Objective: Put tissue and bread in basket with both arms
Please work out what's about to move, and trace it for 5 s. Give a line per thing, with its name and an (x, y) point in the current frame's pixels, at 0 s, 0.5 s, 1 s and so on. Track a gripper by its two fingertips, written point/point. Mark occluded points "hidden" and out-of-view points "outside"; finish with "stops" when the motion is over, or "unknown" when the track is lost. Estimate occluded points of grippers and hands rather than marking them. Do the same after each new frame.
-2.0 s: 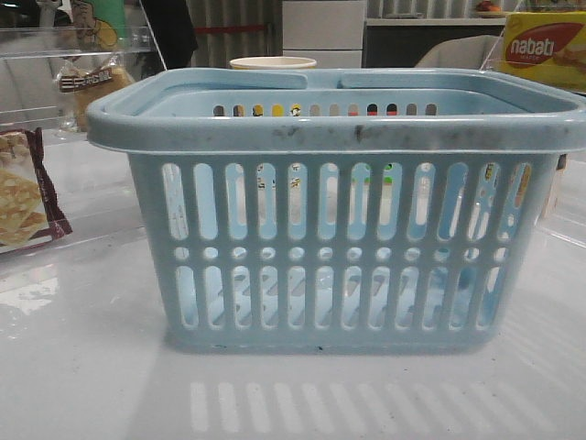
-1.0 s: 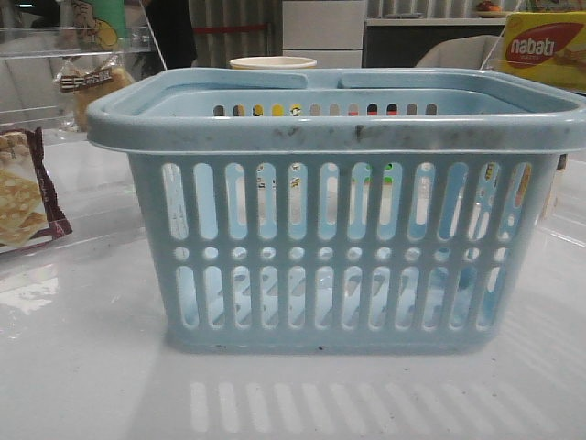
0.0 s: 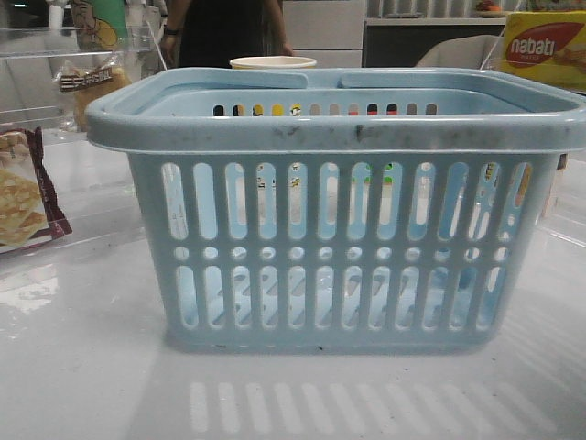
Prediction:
small black tissue pack: hidden hidden hidden hidden hidden hidden hidden (364, 46) (344, 194) (301, 277) (298, 282)
robot's right gripper: outside outside outside outside outside outside outside (485, 7)/(518, 11) (384, 77)/(441, 81) (508, 18)/(582, 19) outside

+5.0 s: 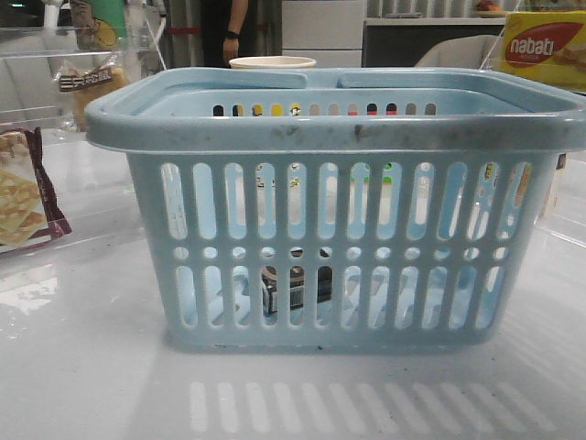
bread in clear wrapper: (95, 93) (95, 93) (95, 93) (95, 93) (97, 88) (98, 82) (98, 41) (173, 2) (265, 61) (262, 208) (262, 211)
robot's left gripper: outside outside outside (10, 68)/(68, 78) (69, 88)/(115, 96) (92, 91)/(106, 94) (87, 26)/(100, 30) outside (270, 59)/(290, 64) outside/(284, 5) outside

